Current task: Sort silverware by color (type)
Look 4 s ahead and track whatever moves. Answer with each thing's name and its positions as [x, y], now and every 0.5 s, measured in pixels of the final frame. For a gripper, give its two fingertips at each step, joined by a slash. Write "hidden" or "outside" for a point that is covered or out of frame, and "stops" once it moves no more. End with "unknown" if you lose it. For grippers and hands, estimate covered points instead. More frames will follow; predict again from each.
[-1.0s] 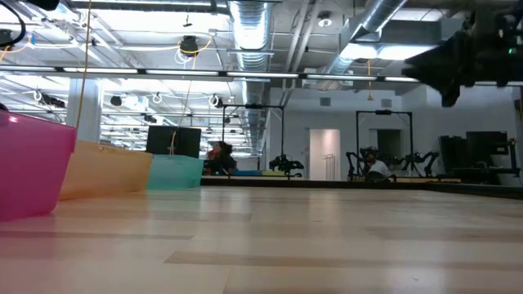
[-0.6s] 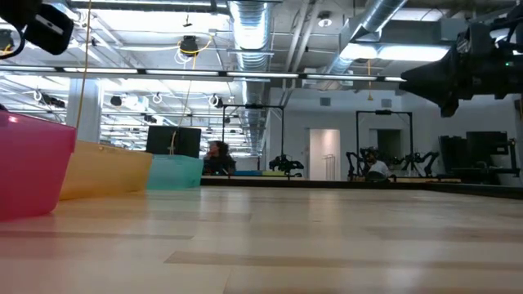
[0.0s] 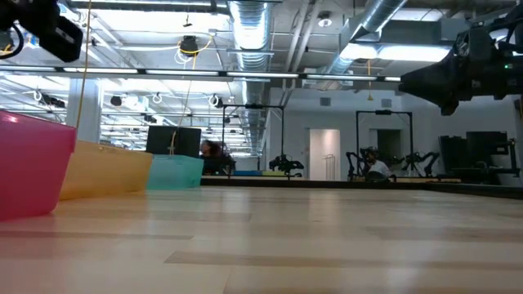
robot's left gripper: outside outside outside outside [68, 24]/[32, 4] stops
robot's right gripper: [399, 82]/[398, 89] [397, 91]/[398, 97] stops

